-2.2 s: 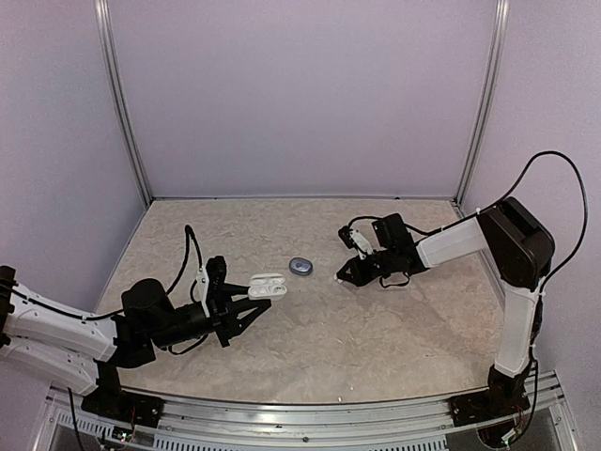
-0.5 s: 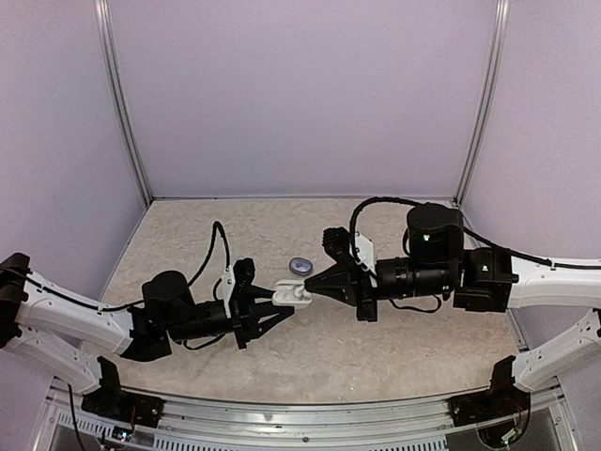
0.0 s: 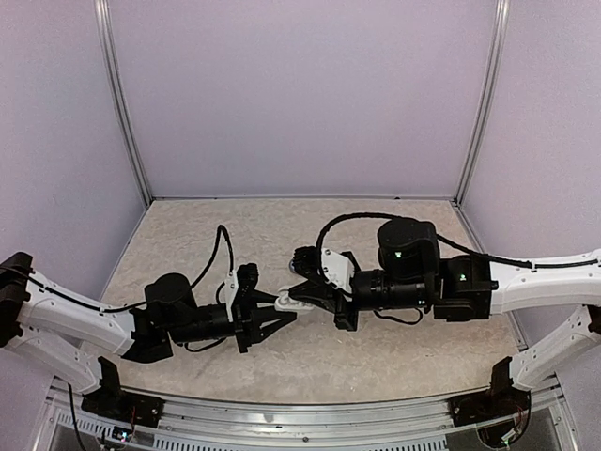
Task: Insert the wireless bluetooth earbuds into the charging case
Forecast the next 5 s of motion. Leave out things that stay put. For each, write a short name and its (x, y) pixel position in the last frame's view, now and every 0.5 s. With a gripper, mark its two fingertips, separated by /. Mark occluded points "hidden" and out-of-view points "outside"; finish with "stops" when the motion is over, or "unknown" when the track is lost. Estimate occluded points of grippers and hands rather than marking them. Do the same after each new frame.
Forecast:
robot's right gripper: (291, 295)/(291, 294) (289, 292)/(289, 291) (285, 295)/(285, 294) (284, 296)/(284, 295) (287, 300)/(290, 292) (285, 297)/(287, 288) (279, 300)/(281, 294) (280, 297)/(280, 295) (282, 305)/(285, 288) (296, 300)/(304, 253) (293, 324)/(294, 281)

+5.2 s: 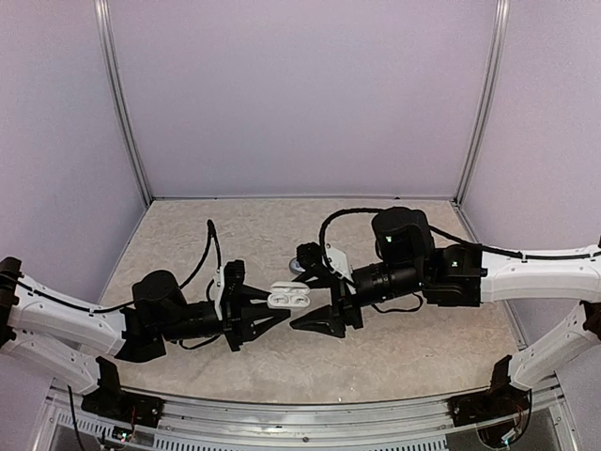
white charging case: (288, 296) (286, 299) (286, 300) (288, 299) (312, 275) (339, 258) (338, 273) (331, 272) stops
robot's left gripper: (286, 299)/(288, 311) (285, 298)/(287, 309) (285, 299)/(287, 310) (285, 299)/(286, 310) (260, 258)/(274, 298) (237, 247)/(262, 265) (234, 253)/(261, 263) (239, 251)/(267, 260) (246, 245)/(274, 247) (238, 253)/(267, 251) (228, 278)/(259, 276)
robot's right gripper: (292, 325)/(292, 287) (293, 321)/(292, 293) (293, 315)/(293, 294) (295, 311)/(295, 299) (319, 286)/(320, 277) (350, 261)/(354, 257) (340, 283)/(344, 281) (331, 277)/(339, 275) (337, 257)/(354, 251) (360, 266)/(381, 255) (380, 292)/(401, 279)

